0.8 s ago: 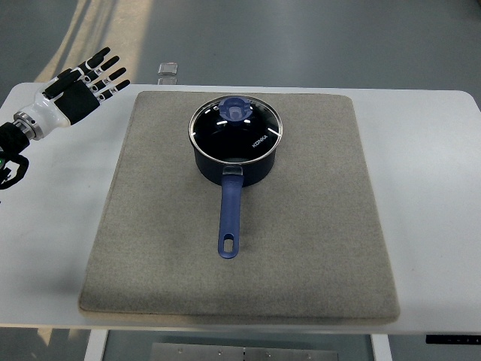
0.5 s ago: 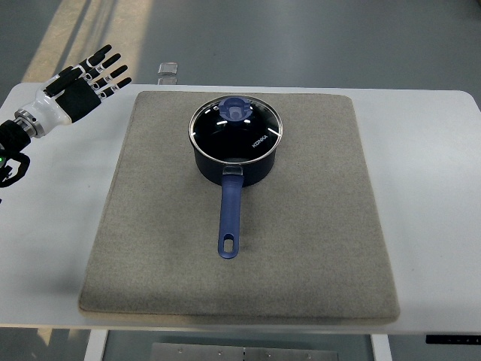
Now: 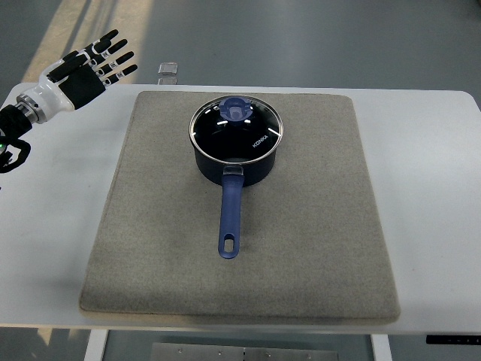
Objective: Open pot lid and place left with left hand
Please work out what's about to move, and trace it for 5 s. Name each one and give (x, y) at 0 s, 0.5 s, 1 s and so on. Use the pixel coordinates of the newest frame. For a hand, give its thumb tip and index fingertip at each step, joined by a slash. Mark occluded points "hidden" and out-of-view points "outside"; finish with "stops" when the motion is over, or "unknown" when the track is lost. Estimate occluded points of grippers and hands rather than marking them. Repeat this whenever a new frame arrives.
glass pot lid with blue knob: (235, 129) (235, 129) (235, 129) (235, 129) (235, 129) (235, 129) (235, 129) (235, 128) (235, 126) (215, 120) (164, 111)
black and white robot hand: (109, 44)/(116, 32) (139, 53)/(132, 27) (166, 90)/(180, 34) (182, 102)/(208, 52) (198, 114)/(236, 69) (213, 126)/(263, 87) (215, 130)/(260, 98) (219, 128)/(257, 100) (223, 124)/(254, 100) (206, 118)/(231, 97) (157, 109)/(178, 86)

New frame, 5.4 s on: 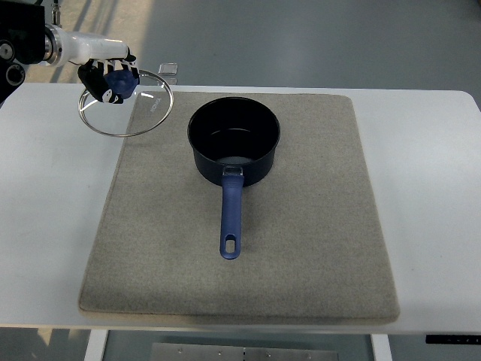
glass pot lid with blue knob: (125, 103) (133, 137) (138, 152) (140, 154) stops
black and white robot hand: (119, 102)/(138, 78) (127, 135)/(144, 113) (135, 147)/(154, 118) (143, 146)/(167, 102) (150, 119)/(159, 71) (127, 76)/(125, 48) (95, 65)/(104, 49) (85, 61)/(97, 51) (76, 57)/(91, 52) stops

